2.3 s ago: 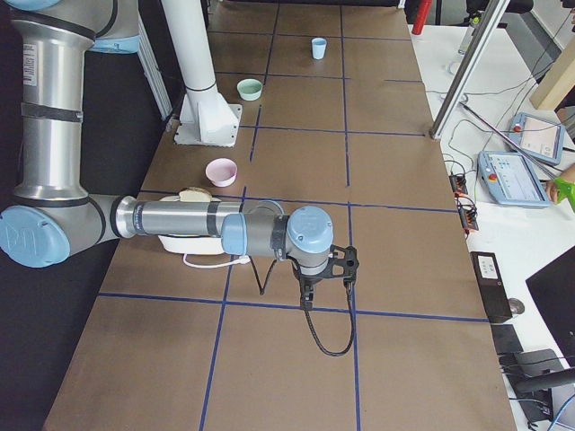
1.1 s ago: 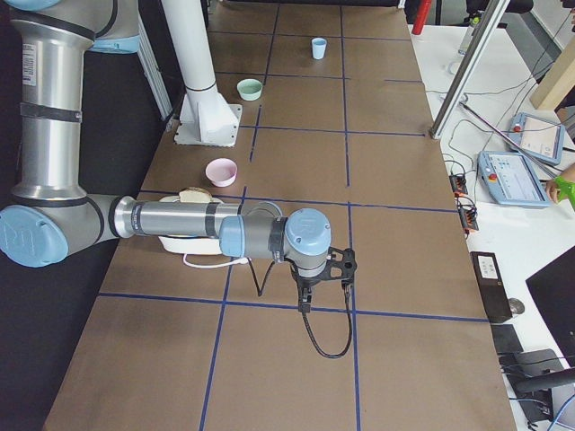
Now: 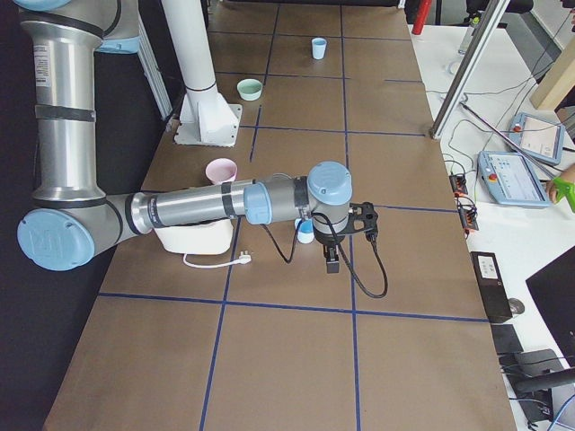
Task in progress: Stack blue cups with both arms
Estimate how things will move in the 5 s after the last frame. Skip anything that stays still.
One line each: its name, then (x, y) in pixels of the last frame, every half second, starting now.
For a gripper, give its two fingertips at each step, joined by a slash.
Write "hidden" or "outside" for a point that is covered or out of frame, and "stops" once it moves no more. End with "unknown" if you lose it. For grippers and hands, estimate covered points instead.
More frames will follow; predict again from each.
robot's left gripper: outside outside outside outside outside/(324, 2) (326, 15)/(324, 20) (319, 30)/(318, 35) (317, 37)/(315, 43) (317, 42)/(317, 45) (318, 44)/(319, 44) (324, 43)/(324, 43)
robot's right gripper: (328, 237)/(331, 268) (326, 213)/(325, 240) (311, 217)/(309, 242) (306, 219)/(304, 243) (307, 216)/(305, 240) (307, 214)/(306, 238) (307, 214)/(306, 238) (307, 215)/(306, 239) stops

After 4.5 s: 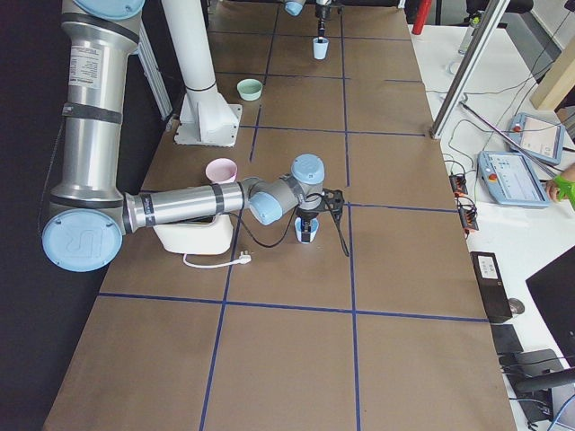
light blue cup: (320, 48) (322, 51) (322, 56) (318, 68) (314, 81) (309, 97) (308, 110) (307, 117) stops
light blue cup: (306, 230) (306, 230) (306, 230) (306, 230) (310, 226) (316, 219) (325, 206) (330, 197) (332, 191) (333, 186) (332, 155)
robot's left gripper: (319, 44)/(319, 44) (324, 43)/(324, 43) (321, 51)/(321, 51) (316, 63)/(316, 63) (310, 77)/(310, 78) (308, 91)/(308, 92) (306, 105)/(306, 105) (307, 112)/(307, 113) (307, 111)/(307, 114) (307, 94)/(308, 103) (307, 75)/(307, 84)
robot's right gripper: (307, 215)/(306, 239) (307, 219)/(306, 243) (308, 227)/(306, 251) (305, 228)/(304, 250) (305, 233)/(304, 240) (313, 225)/(313, 226) (325, 210)/(325, 211) (327, 201)/(327, 202) (328, 200)/(328, 201) (329, 196)/(329, 196) (329, 160)/(329, 161)

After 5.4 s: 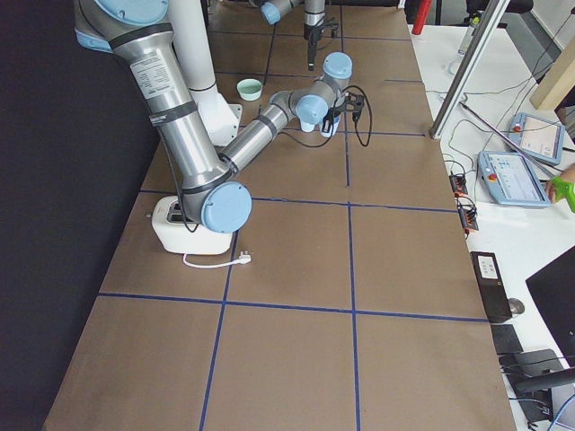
light blue cup: (330, 125) (319, 110) (311, 100) (307, 103) (308, 109) (308, 115) stops
robot's left gripper: (312, 61)/(310, 70) (321, 45)/(318, 56) (331, 24)/(326, 35) (338, 6)/(332, 17) outside/(336, 5) outside outside outside outside stops
robot's right gripper: (326, 130)/(326, 131) (321, 109)/(320, 110) (308, 106)/(308, 106) (306, 106)/(306, 107) (307, 106)/(307, 106) (308, 102)/(307, 107) (315, 95)/(313, 110) (333, 121)/(335, 138) (347, 168)/(354, 189) (345, 224)/(351, 251) (330, 254)/(332, 285)

